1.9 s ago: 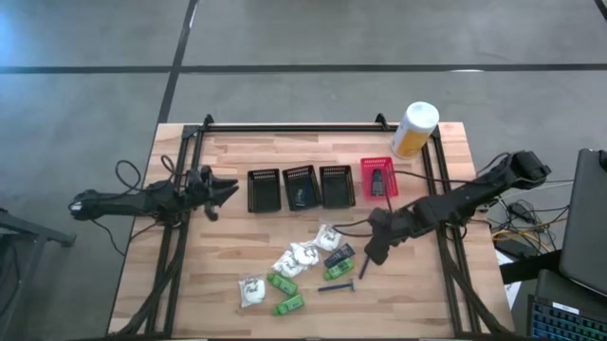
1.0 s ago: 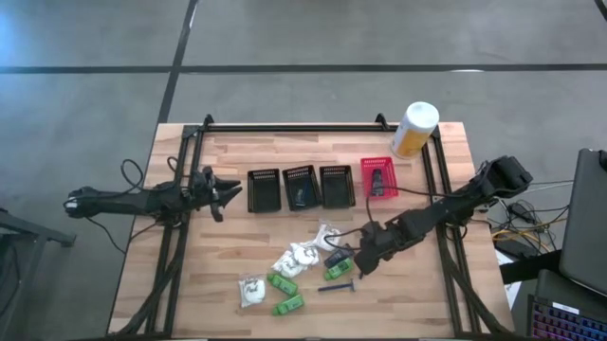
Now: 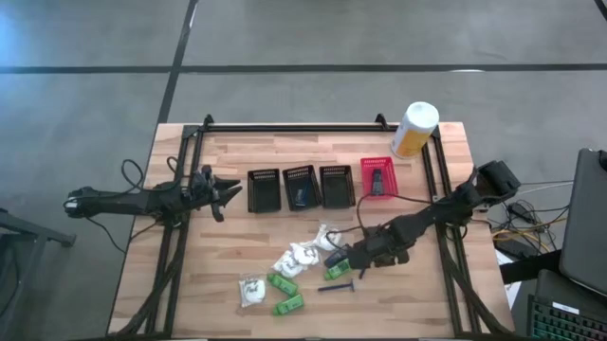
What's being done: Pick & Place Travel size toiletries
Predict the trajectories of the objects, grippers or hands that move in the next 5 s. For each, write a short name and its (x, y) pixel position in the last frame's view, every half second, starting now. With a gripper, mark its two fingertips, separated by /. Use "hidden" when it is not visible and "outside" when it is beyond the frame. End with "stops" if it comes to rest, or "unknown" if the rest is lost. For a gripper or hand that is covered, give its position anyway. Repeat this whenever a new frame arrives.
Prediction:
robot's left gripper: (241, 183)/(243, 189) (241, 182)/(243, 188) (241, 182)/(243, 188) (241, 182)/(243, 188) (241, 181)/(243, 187) (245, 190)/(246, 196) (262, 195)/(263, 202) (288, 208)/(289, 215) (293, 208)/(295, 220) (307, 212)/(308, 225) (315, 213)/(317, 226)
robot's right gripper: (363, 269)/(374, 268) (359, 269)/(373, 267) (369, 265)/(378, 264) (375, 264)/(377, 263) (373, 257)/(374, 256) (359, 245)/(360, 245) (344, 232)/(345, 231) (345, 231)/(345, 230) (344, 230)/(345, 228) (335, 232)/(336, 230) (336, 235)/(337, 233)

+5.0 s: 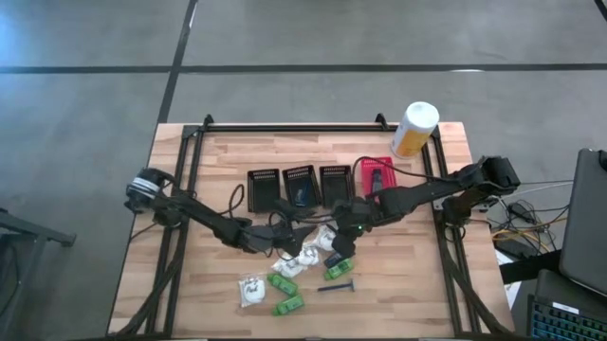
robot's left gripper: (315, 213)/(317, 226) (319, 218)/(320, 233) (320, 221)/(320, 235) (319, 221)/(319, 235) (316, 211)/(317, 225) (292, 207)/(296, 221) (304, 213)/(303, 230) (306, 211)/(305, 228) (306, 210)/(305, 227) (308, 211)/(306, 227) (308, 217)/(307, 220)
robot's right gripper: (336, 235)/(337, 233) (334, 235)/(335, 233) (332, 235)/(333, 233) (332, 235)/(333, 233) (334, 235)/(334, 233) (333, 232)/(333, 231) (319, 226)/(320, 225) (304, 214)/(304, 212) (300, 217)/(301, 215) stops

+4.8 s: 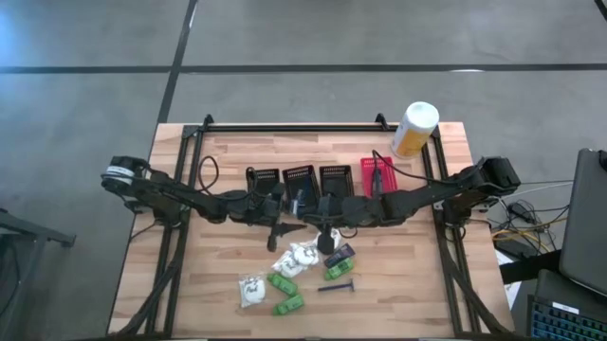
blue disposable razor: (296, 207) (296, 207) (297, 200) (296, 174) (296, 163) (298, 168) (299, 173) (296, 177) stops
robot's left gripper: (308, 215)/(307, 223) (308, 216)/(307, 219) (308, 207)/(308, 209) (304, 175)/(304, 176) (302, 173)/(303, 174) (308, 181)/(309, 181) (301, 189)/(302, 190) (296, 181)/(297, 182) (293, 189)/(295, 190) stops
robot's right gripper: (299, 217)/(299, 215) (299, 218)/(299, 216) (299, 222)/(301, 212) (311, 211)/(318, 196) (329, 208)/(339, 193) (332, 216)/(344, 199) (332, 215)/(344, 198) (333, 214)/(343, 199) (343, 196)/(353, 184) (357, 196)/(361, 183) (371, 195)/(373, 185)

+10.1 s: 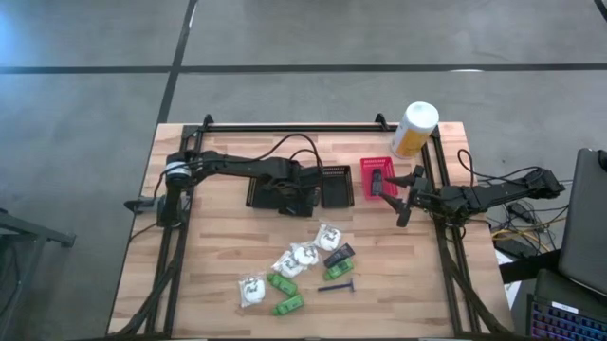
robot's left gripper: (296, 198)/(299, 199) (300, 197)/(304, 198) (295, 184)/(298, 186) (287, 185)/(291, 187) (278, 200)/(281, 202) (281, 200)/(283, 203) (286, 208)/(287, 211) (291, 225)/(291, 230) (312, 243)/(312, 247) (318, 258)/(317, 262) (316, 259)/(316, 263)

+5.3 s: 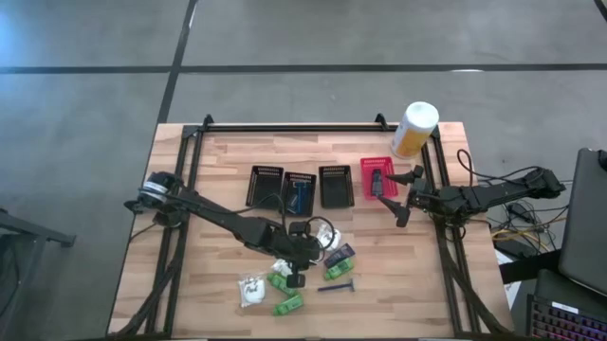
robot's left gripper: (316, 258)/(316, 263) (316, 258)/(316, 263) (317, 258)/(316, 263) (316, 258)/(316, 263) (316, 258)/(316, 262) (303, 254)/(303, 259) (299, 253)/(299, 257) (300, 255)/(299, 260) (289, 243)/(289, 248) (277, 234)/(277, 239) (275, 231)/(275, 236)
robot's right gripper: (377, 197)/(385, 177) (377, 197)/(385, 177) (378, 196)/(383, 178) (377, 195)/(381, 179) (357, 229)/(358, 211) (343, 266)/(342, 243) (347, 286)/(344, 263) (347, 287)/(345, 269) (345, 289)/(343, 270) (344, 288)/(342, 272) (345, 293)/(342, 277)

